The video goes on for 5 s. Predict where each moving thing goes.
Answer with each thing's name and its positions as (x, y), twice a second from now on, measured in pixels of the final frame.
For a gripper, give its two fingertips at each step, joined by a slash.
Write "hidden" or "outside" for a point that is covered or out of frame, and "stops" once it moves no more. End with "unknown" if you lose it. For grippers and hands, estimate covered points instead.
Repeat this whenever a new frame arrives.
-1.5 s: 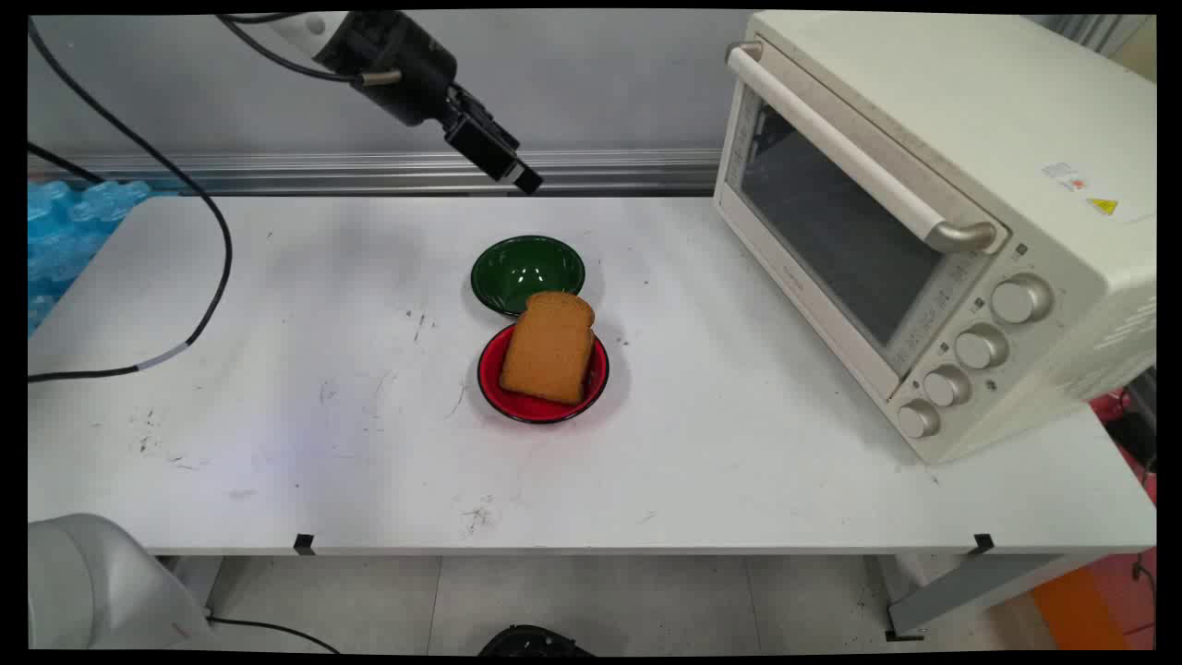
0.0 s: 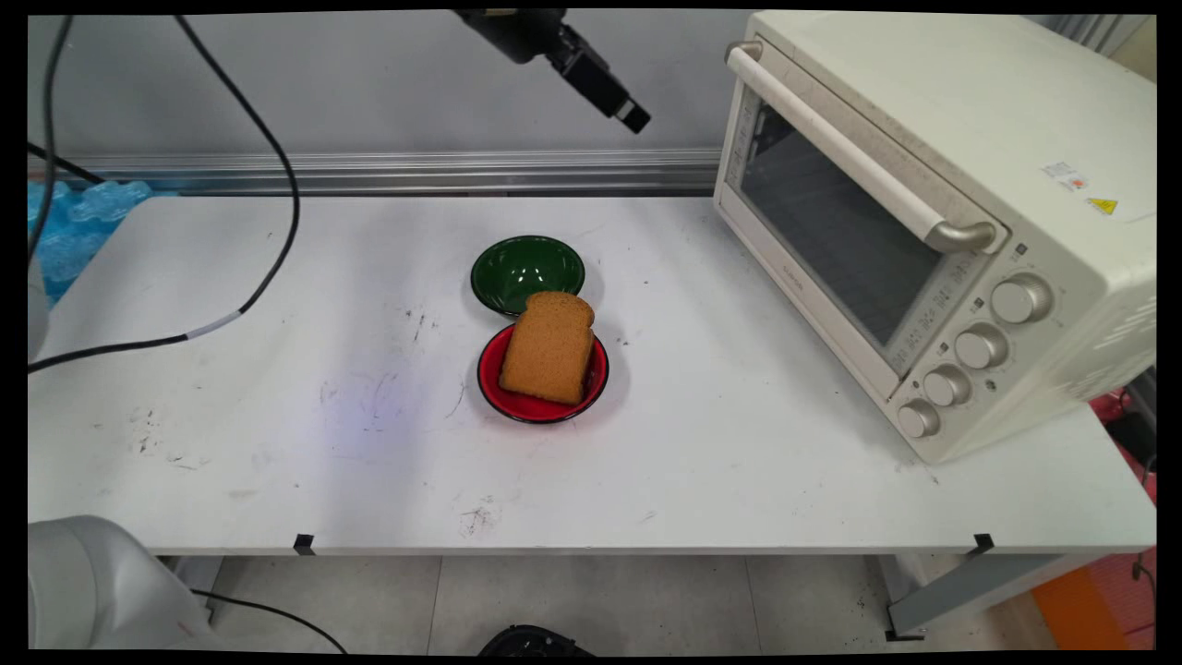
toaster oven door with handle: (840, 207) (840, 207) (840, 207) (840, 207) (840, 207) (840, 207) (840, 207) (840, 207) (836, 210) (824, 217) (808, 225)
black robot gripper: (643, 126)/(637, 120) (685, 109)/(679, 104) (717, 89)/(712, 83) (748, 67)/(742, 62) (778, 60)/(772, 55) (798, 68)/(791, 62) (814, 80)/(807, 74) (823, 97)/(816, 91) (812, 112)/(805, 107) (792, 127)/(785, 121) (760, 146)/(753, 141)

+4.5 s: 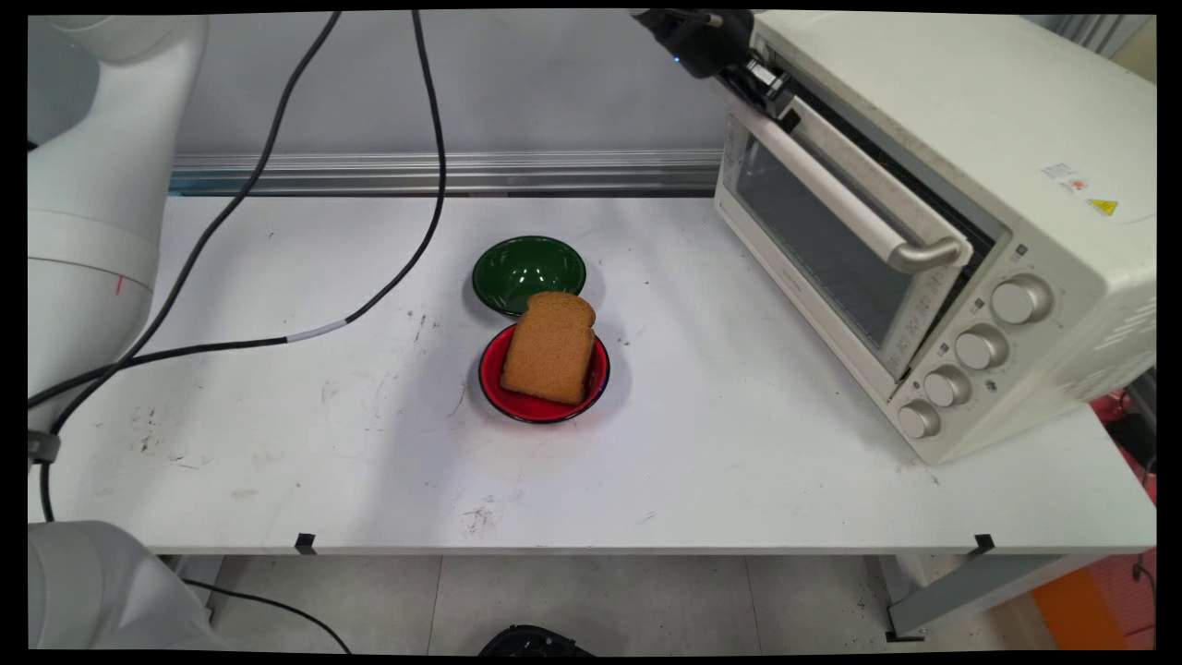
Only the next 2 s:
toaster oven door with handle: (826, 216) (809, 224) (787, 238) (773, 250) (761, 259)
black robot gripper: (794, 126)/(787, 120) (762, 144)/(755, 139) (730, 174)/(724, 168) (708, 193)/(701, 187) (689, 211)/(682, 205)

